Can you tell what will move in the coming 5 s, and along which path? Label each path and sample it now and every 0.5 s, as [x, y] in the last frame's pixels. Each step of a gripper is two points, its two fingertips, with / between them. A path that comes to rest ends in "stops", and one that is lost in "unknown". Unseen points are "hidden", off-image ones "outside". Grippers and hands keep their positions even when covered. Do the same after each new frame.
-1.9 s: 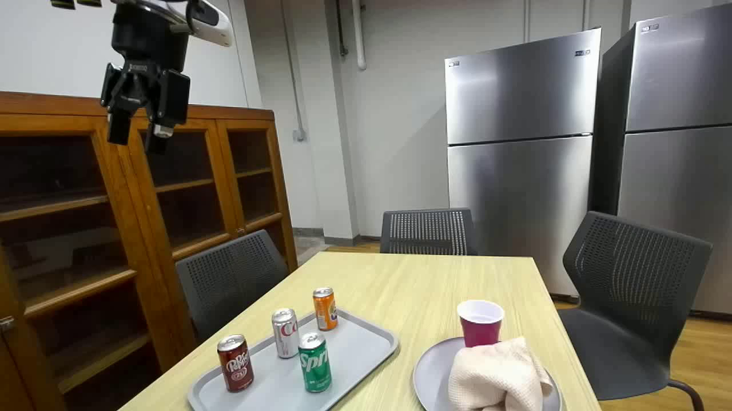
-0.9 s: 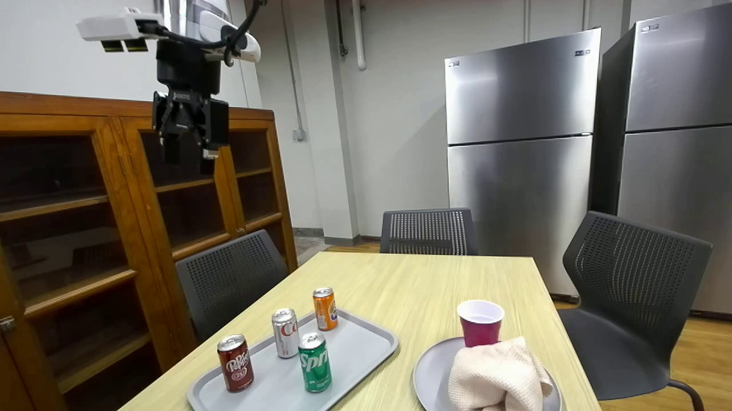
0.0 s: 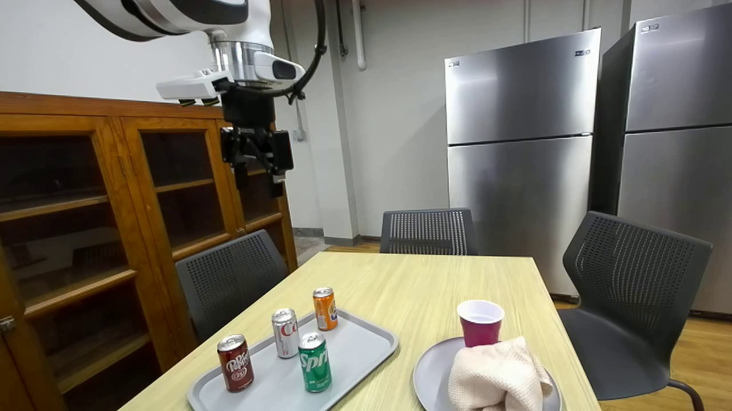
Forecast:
gripper: [279, 196]/[245, 189] [316, 211]/[283, 204] [343, 231]/[311, 222] [375, 240]/[344, 232] [378, 240]/[348, 232] [382, 240]/[351, 232] [406, 249]/[373, 241] [432, 259]/[398, 251] [456, 271]/[421, 264] [471, 286]/[436, 278] [480, 294]/[446, 285]

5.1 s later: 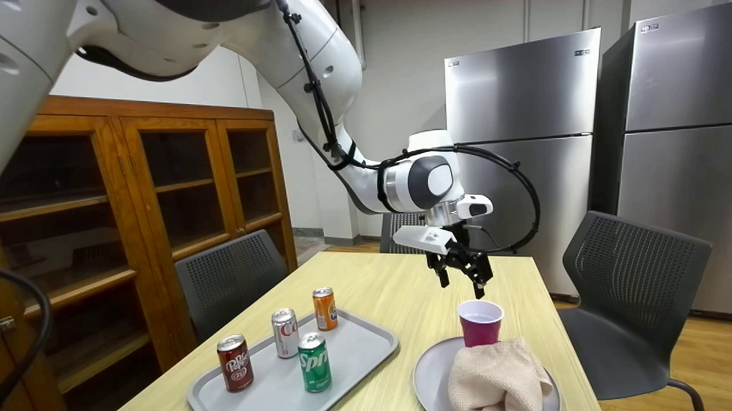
magenta plastic cup: [480, 330] [480, 330] [480, 330] [480, 330] [473, 317] [465, 302] [457, 291] [447, 299] [446, 304] stops
gripper: [481, 297]/[447, 288] [482, 306]/[449, 297] [481, 312]/[453, 303] [475, 311]/[466, 308] [478, 302]/[476, 301] [469, 275]/[467, 275] [446, 273]/[444, 272] [436, 281]/[434, 280] [437, 285]/[434, 284] [446, 275]/[426, 272] [458, 254]/[429, 248]

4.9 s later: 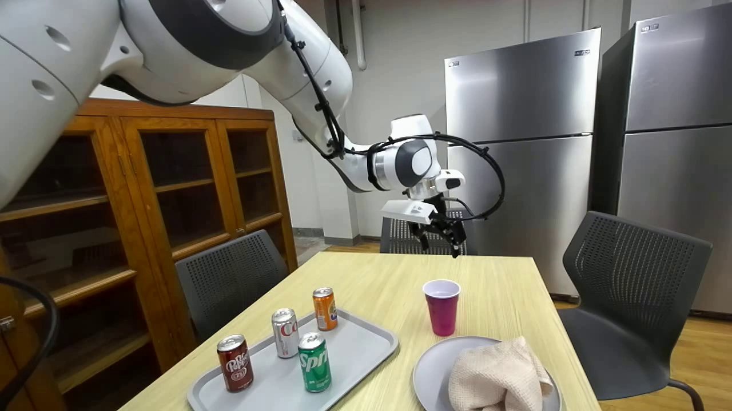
gripper: [457, 256]/[427, 251] [469, 253]/[438, 246] [479, 273]/[446, 263] [496, 305]/[462, 290] [506, 331]/[472, 311] [510, 353]/[479, 330] [512, 366]/[482, 341] [516, 379]/[486, 354] [522, 394]/[491, 368] [526, 393]/[496, 368] [527, 396]/[498, 371]

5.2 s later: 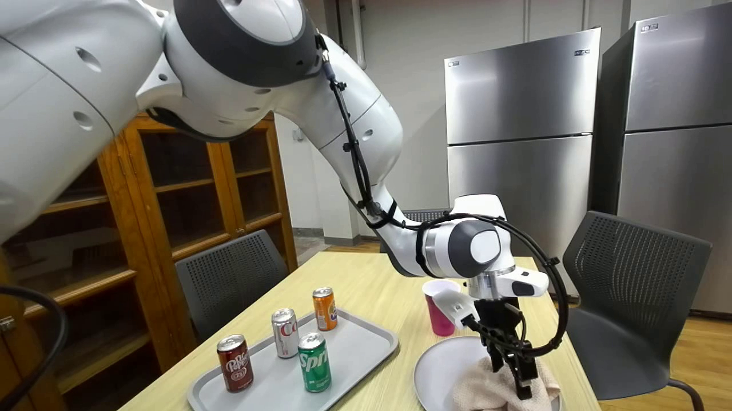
pale pink cloth: [506, 388] [509, 389] [511, 384] [511, 357] [510, 325] [507, 306] [507, 305] [508, 305] [507, 307] [507, 303] [507, 300]
gripper: [527, 398]/[500, 374] [522, 397]/[511, 387] [521, 383]/[517, 380] [525, 343]/[521, 340] [521, 309]/[518, 307] [516, 292]/[513, 290] [516, 284]/[513, 282] [517, 293]/[514, 291] [517, 292]/[514, 290] [516, 288]/[513, 286] [515, 282]/[513, 280]

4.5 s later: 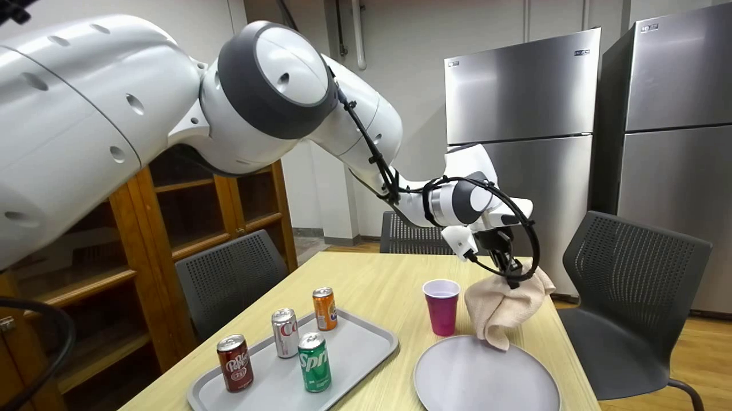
gripper: [516, 288]/[513, 286] [515, 281]/[513, 279] [514, 278]/[512, 276] [514, 289]/[512, 287] [514, 297]/[512, 295] [516, 302]/[511, 298] [521, 305]/[506, 290] [522, 293]/[503, 276] [512, 267]/[491, 252] [490, 252]/[466, 240] [456, 251]/[429, 241]

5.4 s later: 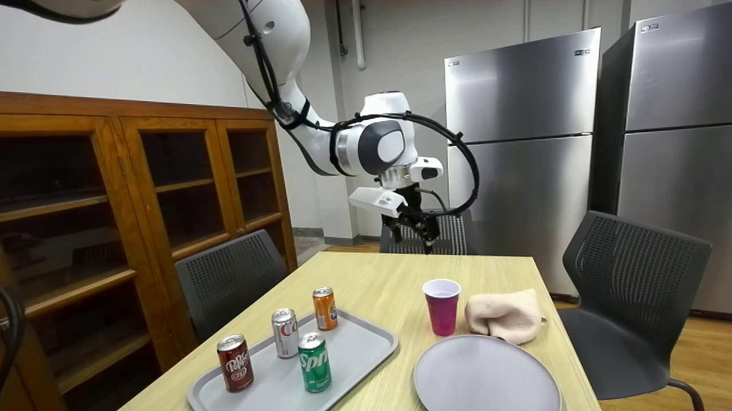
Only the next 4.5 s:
gripper: [429, 252]/[400, 243] [401, 254]/[370, 246] [373, 255]/[342, 249] [349, 258]/[318, 253] [336, 266]/[304, 262] [321, 271]/[289, 268] [316, 277]/[285, 276] [317, 285]/[287, 284] [322, 290]/[294, 288] [329, 292]/[302, 290]

